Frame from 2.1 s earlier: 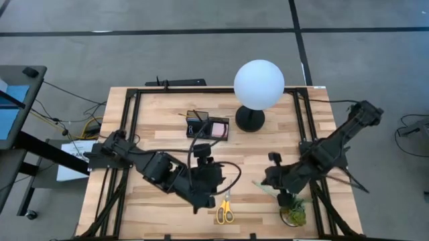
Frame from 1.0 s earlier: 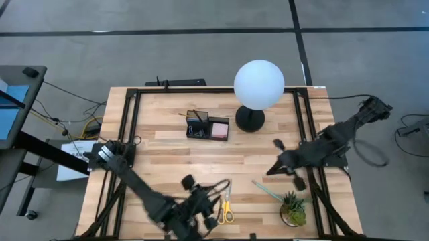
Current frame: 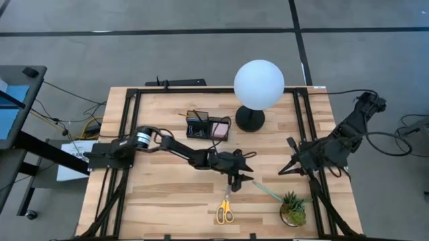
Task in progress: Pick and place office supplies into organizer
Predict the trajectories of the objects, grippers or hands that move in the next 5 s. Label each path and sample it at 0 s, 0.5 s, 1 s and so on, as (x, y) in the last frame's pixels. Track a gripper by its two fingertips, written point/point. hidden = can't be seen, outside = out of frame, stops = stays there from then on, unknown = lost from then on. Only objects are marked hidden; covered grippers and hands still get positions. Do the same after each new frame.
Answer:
mint green pen: (267, 191) (267, 191) (269, 191) (271, 189) (265, 181) (260, 167) (262, 156) (261, 153) (260, 153) (259, 156) (259, 158)
robot's left gripper: (254, 172)/(254, 179) (258, 176)/(256, 183) (259, 182)/(257, 189) (254, 184)/(254, 185) (250, 181)/(250, 181) (241, 169)/(241, 170) (249, 151)/(250, 154) (247, 146)/(248, 152) (244, 153)/(245, 159) (243, 163)/(245, 169) (243, 169)/(247, 174)
robot's right gripper: (279, 174)/(279, 174) (279, 174)/(279, 174) (279, 174)/(279, 174) (279, 174)/(279, 174) (281, 177)/(281, 177) (275, 190)/(275, 190) (276, 197)/(276, 197) (279, 192)/(279, 192) (279, 191)/(279, 191) (281, 194)/(281, 194) (284, 197)/(284, 197)

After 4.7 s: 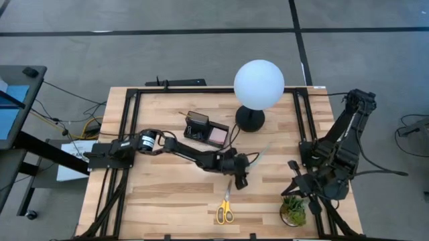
robot's left gripper: (246, 169)/(248, 175) (246, 170)/(251, 176) (254, 179)/(258, 185) (239, 180)/(243, 186) (214, 184)/(220, 191) (211, 184)/(218, 190) (212, 183)/(218, 189) (211, 182)/(218, 188) (214, 176)/(220, 182) (215, 172)/(221, 178) (215, 172)/(221, 177)
robot's right gripper: (282, 195)/(282, 195) (283, 195)/(283, 195) (273, 176)/(273, 176) (259, 178)/(259, 178) (263, 173)/(263, 173) (258, 169)/(258, 169) (261, 157)/(261, 157) (273, 151)/(273, 151) (268, 160)/(268, 160) (267, 173)/(267, 173) (270, 172)/(270, 172)

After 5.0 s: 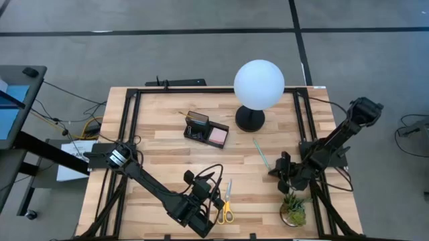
mint green pen: (262, 155) (263, 150) (263, 146) (263, 145) (263, 145) (258, 147) (248, 165) (243, 179) stops
robot's right gripper: (270, 172)/(270, 172) (274, 159)/(274, 159) (271, 150)/(271, 150) (271, 145)/(271, 145) (270, 147)/(270, 147) (263, 153)/(263, 153) (262, 151)/(262, 151) (258, 154)/(259, 151) (254, 168)/(252, 161) (248, 175)/(245, 168) (249, 180)/(245, 177)

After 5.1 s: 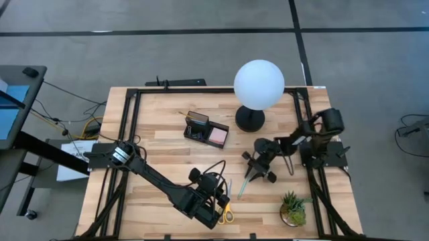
mint green pen: (246, 180) (241, 181) (240, 182) (234, 182) (228, 163) (222, 144) (216, 125) (209, 122) (203, 120) (200, 120) (199, 120)
yellow-handled scissors: (226, 204) (226, 204) (226, 204) (221, 203) (219, 202) (217, 200) stops
robot's left gripper: (219, 174)/(225, 179) (219, 175)/(225, 180) (219, 175)/(225, 180) (212, 166)/(218, 172) (207, 160)/(214, 166) (198, 154)/(205, 160) (189, 146)/(196, 151) (185, 139)/(192, 145) (164, 118)/(171, 125) (162, 119)/(168, 127) (162, 120)/(168, 127)
robot's right gripper: (249, 180)/(245, 177) (244, 181)/(240, 179) (241, 184)/(238, 182) (235, 180)/(234, 179) (223, 168)/(222, 167) (206, 146)/(206, 145) (217, 126)/(217, 125) (217, 118)/(217, 118) (209, 117)/(209, 116) (208, 118)/(208, 117) (205, 119)/(204, 115)

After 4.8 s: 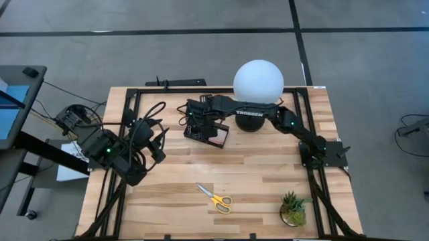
yellow-handled scissors: (216, 199) (216, 199) (216, 199) (216, 199) (216, 199) (216, 199) (216, 199) (215, 199) (215, 199) (213, 186) (210, 164)
robot's left gripper: (162, 119)/(168, 127) (162, 119)/(168, 127) (167, 133)/(173, 139) (194, 173)/(196, 182) (194, 166)/(197, 173) (194, 164)/(197, 171) (194, 164)/(197, 171) (193, 164)/(196, 171) (193, 164)/(195, 171) (193, 162)/(196, 168) (183, 143)/(188, 149)
robot's right gripper: (206, 119)/(205, 117) (206, 121)/(206, 116) (229, 140)/(228, 134) (249, 196)/(247, 189) (237, 200)/(235, 194) (230, 194)/(229, 188) (227, 196)/(227, 191) (229, 199)/(228, 193) (228, 197)/(228, 192) (227, 189)/(227, 188) (224, 149)/(224, 149)

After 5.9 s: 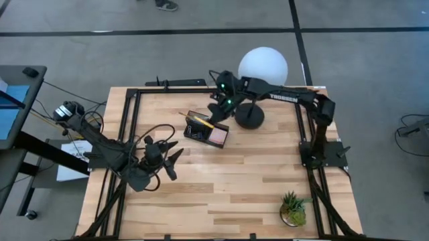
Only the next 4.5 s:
yellow-handled scissors: (204, 123) (206, 125) (208, 129) (210, 148) (213, 165) stops
robot's left gripper: (179, 141)/(184, 147) (174, 148)/(179, 155) (174, 149)/(178, 156) (172, 148)/(177, 155) (175, 151)/(179, 158) (200, 173)/(203, 179) (199, 169)/(204, 174) (204, 170)/(208, 175) (205, 168)/(209, 173) (206, 170)/(206, 170)
robot's right gripper: (209, 126)/(209, 126) (215, 127)/(215, 127) (213, 130)/(214, 130) (212, 125)/(215, 126) (224, 145)/(224, 144) (248, 167)/(246, 162) (272, 164)/(269, 158) (274, 164)/(270, 158) (272, 164)/(268, 159) (268, 166)/(265, 161)

